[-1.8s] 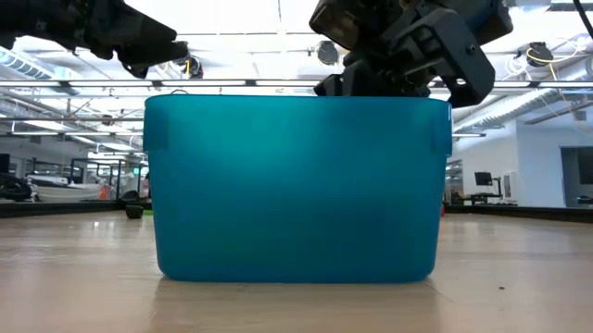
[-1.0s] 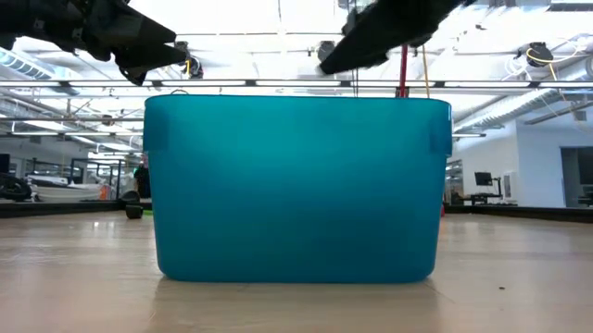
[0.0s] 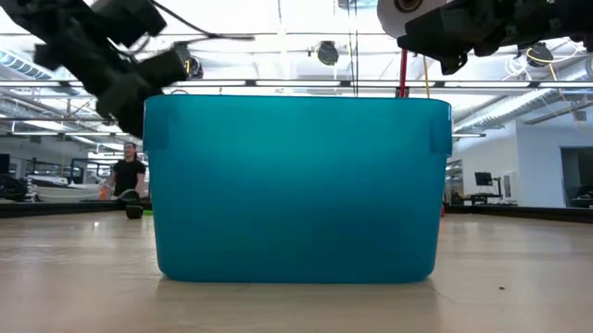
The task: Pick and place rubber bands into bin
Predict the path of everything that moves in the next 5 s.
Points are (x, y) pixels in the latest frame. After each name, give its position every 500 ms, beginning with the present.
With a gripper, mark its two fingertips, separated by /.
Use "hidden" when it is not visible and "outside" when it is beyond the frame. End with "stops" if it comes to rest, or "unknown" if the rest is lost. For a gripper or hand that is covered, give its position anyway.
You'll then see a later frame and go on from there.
blue rubber band: hidden hidden hidden hidden (254, 87) (235, 24) (243, 29) (288, 75) hidden hidden hidden
robot's left gripper: (197, 156)/(193, 155) (204, 211)/(200, 216) (208, 217)/(207, 219) (215, 212)/(215, 212) (248, 67)/(248, 67) outside outside (307, 36)/(305, 33) (318, 131)/(317, 128) (320, 128)/(317, 121) (321, 129)/(317, 121)

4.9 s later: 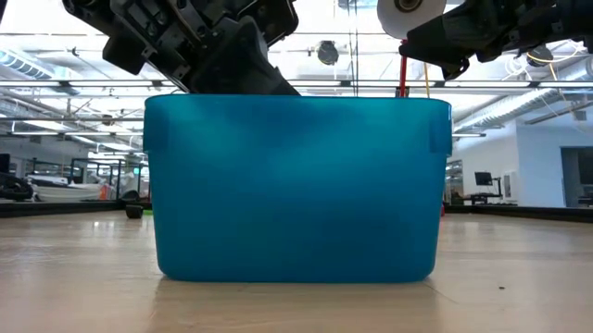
robot's left gripper: (321, 129)/(317, 121) (318, 127)/(312, 117) (321, 132)/(308, 110) (239, 6)/outside (167, 115)/(163, 118) (141, 171)/(142, 183) (134, 200)/(135, 216) (139, 206)/(139, 217) (139, 213)/(139, 214) (139, 211)/(139, 211) (166, 147)/(166, 147)
robot's right gripper: (406, 39)/(400, 51) (406, 39)/(400, 51) (406, 39)/(400, 51) (406, 43)/(400, 54) (407, 46)/(401, 56) (408, 51)/(401, 60) (407, 50)/(401, 60) (407, 50)/(401, 60) (407, 50)/(401, 61) (407, 51)/(401, 61) (408, 55)/(402, 65)

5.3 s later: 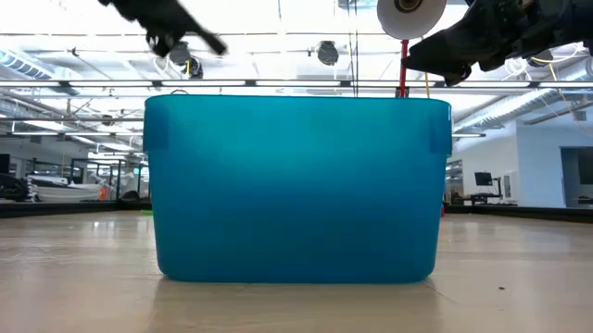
robot's left gripper: (202, 35)/(202, 34) outside (243, 65)/(241, 63) (260, 153)/(257, 152) (274, 148)/(269, 145) (280, 150)/(261, 141) (267, 14)/outside (187, 28)/(170, 10) (160, 46)/(150, 32) (161, 48)/(151, 35) (161, 49)/(151, 37)
robot's right gripper: (408, 53)/(402, 63) (408, 51)/(401, 60) (409, 55)/(402, 64) (409, 57)/(402, 66) (409, 57)/(403, 66) (409, 57)/(403, 66) (409, 57)/(403, 66) (408, 50)/(402, 62) (385, 39)/(383, 51) (325, 120)/(326, 122) (313, 182)/(316, 181)

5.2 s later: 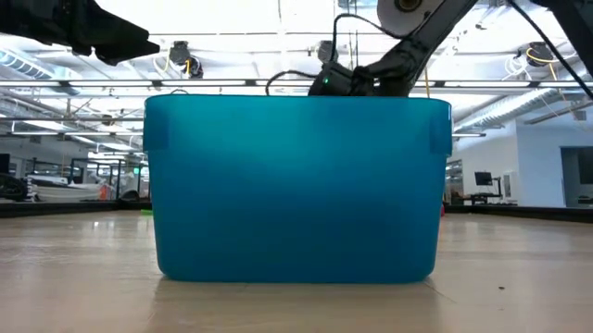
long black rubber band: hidden hidden hidden (322, 76) (320, 38) (310, 37) (268, 81) hidden hidden hidden hidden
robot's right gripper: (313, 199)/(316, 196) (314, 212)/(317, 210) (316, 206)/(316, 206) (306, 94)/(306, 94) outside outside (259, 51)/(259, 51) (280, 127)/(280, 128) (283, 129)/(283, 134) (309, 86)/(304, 104) (382, 22)/(372, 40)

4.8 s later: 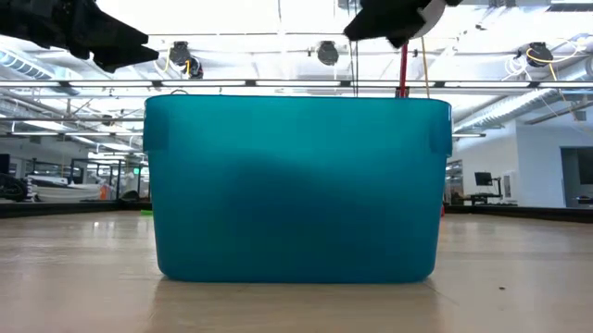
green rubber band: (149, 213) (149, 213) (149, 213) (149, 213) (149, 213) (149, 213) hidden hidden (198, 3) hidden hidden
robot's left gripper: (160, 56)/(150, 42) (168, 59)/(162, 44) (174, 111)/(182, 111) (152, 177)/(160, 179) (141, 206)/(150, 209) (138, 214)/(147, 217) (147, 214)/(147, 214) (184, 139)/(184, 139) (207, 8)/(207, 8) (229, 4)/(229, 4) (265, 113)/(264, 112)
robot's right gripper: (357, 18)/(346, 42) outside/(389, 11) outside/(396, 5) outside/(397, 8) outside/(397, 11) stops

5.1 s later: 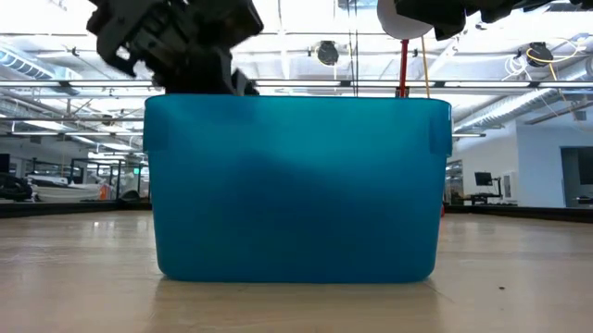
robot's left gripper: (264, 134)/(263, 134) (268, 158)/(266, 157) (268, 158)/(266, 157) (270, 128)/(259, 120) (236, 39)/(236, 29) (201, 111)/(211, 106) (207, 171)/(218, 171) (219, 201)/(230, 201) (214, 214)/(225, 215) (221, 214)/(224, 214) (226, 200)/(226, 200)
robot's right gripper: outside/(397, 10) outside/(397, 10) outside/(397, 10) outside/(397, 13) outside/(397, 13) outside/(397, 13) outside/(397, 13) (411, 7)/(399, 19) stops

